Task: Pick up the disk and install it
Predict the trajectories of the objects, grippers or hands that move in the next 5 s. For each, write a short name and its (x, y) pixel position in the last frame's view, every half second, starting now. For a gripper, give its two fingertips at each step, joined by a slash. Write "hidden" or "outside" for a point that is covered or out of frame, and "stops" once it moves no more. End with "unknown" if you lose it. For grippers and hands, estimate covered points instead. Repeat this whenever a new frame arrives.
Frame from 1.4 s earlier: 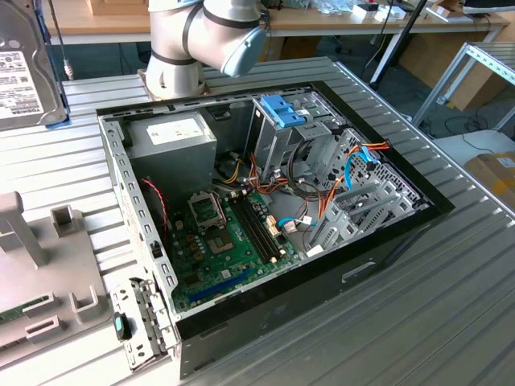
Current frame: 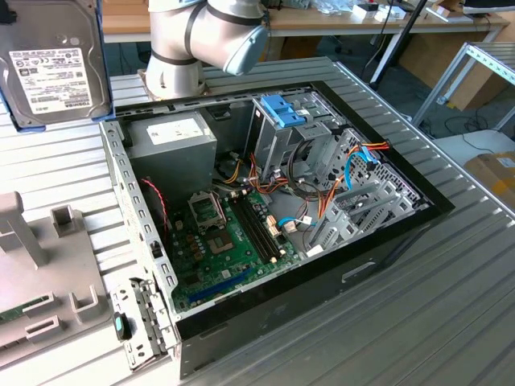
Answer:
hard disk in blue caddy: (49, 58) (68, 57) (86, 55) (108, 53) (132, 51) (143, 51) (152, 51) (160, 52) (167, 53) stops
gripper: outside (20, 10)/(25, 25) (44, 10)/(49, 24) (70, 9)/(76, 23) (102, 8)/(109, 22) (127, 8)/(134, 21) (137, 7)/(145, 20) (138, 8)/(146, 21) (139, 10)/(148, 23) stops

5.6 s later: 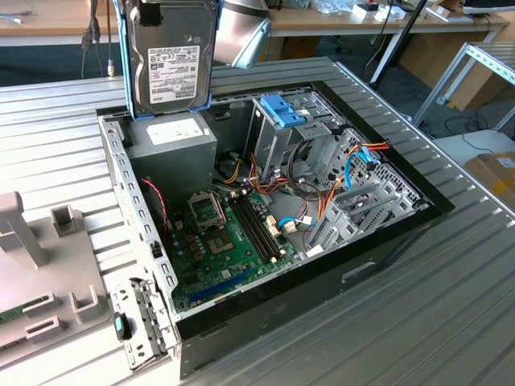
hard disk in blue caddy: (169, 55) (170, 55) (171, 55) (172, 56) (173, 57) (174, 58) (175, 58) (175, 59) (176, 61) stops
gripper: (142, 12)/(151, 25) (143, 12)/(152, 25) (144, 12)/(153, 25) (145, 12)/(154, 25) (147, 14)/(156, 27) (147, 14)/(156, 28) (148, 15)/(156, 29) (148, 15)/(157, 29) (148, 16)/(157, 30) (150, 18)/(159, 31) (152, 21)/(161, 35)

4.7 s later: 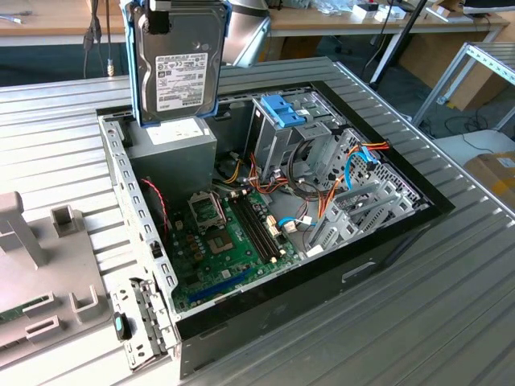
hard disk in blue caddy: (177, 63) (179, 64) (179, 65) (180, 66) (181, 67) (183, 69) (184, 69) (184, 69) (184, 69) (189, 75) (192, 80)
gripper: (151, 19)/(159, 33) (152, 22)/(161, 35) (152, 22)/(161, 36) (152, 22)/(161, 36) (154, 23)/(163, 37) (157, 25)/(166, 39) (157, 25)/(167, 39) (157, 25)/(167, 39) (158, 25)/(167, 39) (161, 29)/(170, 44) (165, 36)/(175, 51)

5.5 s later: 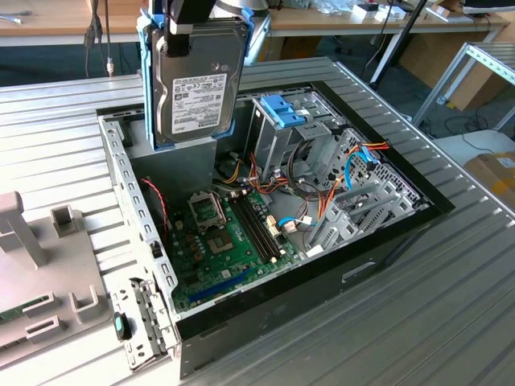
hard disk in blue caddy: (195, 84) (200, 91) (205, 98) (211, 105) (217, 114) (224, 122) (231, 130) (235, 131) (238, 131) (242, 130) (244, 130)
gripper: (167, 38)/(177, 53) (171, 44)/(182, 60) (176, 50)/(187, 66) (182, 57)/(193, 74) (191, 68)/(203, 86) (198, 77)/(210, 95) (203, 84)/(216, 103) (206, 86)/(219, 105) (214, 85)/(227, 104) stops

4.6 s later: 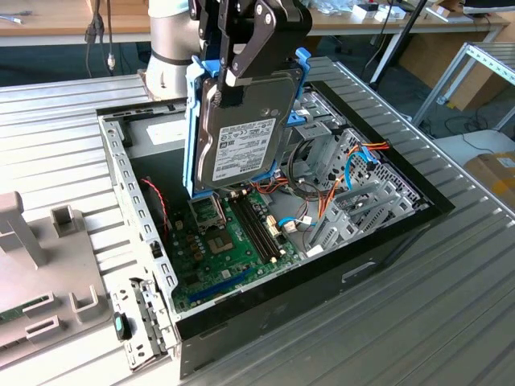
hard disk in blue caddy: (242, 130) (244, 130) (246, 129) (251, 128) (255, 128) (260, 127) (264, 126) (269, 127) (274, 127) stops
gripper: (217, 85)/(230, 103) (217, 85)/(230, 103) (218, 84)/(231, 103) (227, 83)/(240, 102) (231, 83)/(245, 101) (237, 82)/(251, 100) (244, 81)/(258, 99) (250, 80)/(264, 98) (253, 84)/(267, 101) stops

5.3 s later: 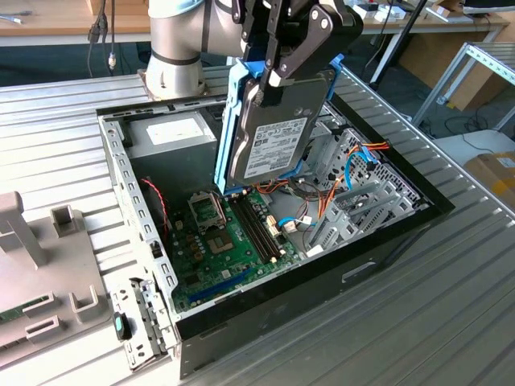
hard disk in blue caddy: (275, 129) (278, 133) (281, 136) (283, 140) (284, 140) (284, 140) (288, 139) (299, 137) (304, 137) stops
gripper: (254, 85)/(268, 102) (256, 87)/(270, 105) (261, 93)/(276, 112) (262, 95)/(277, 113) (262, 95)/(277, 114) (263, 95)/(278, 114) (265, 95)/(280, 113) (279, 92)/(294, 111) (286, 92)/(302, 110) stops

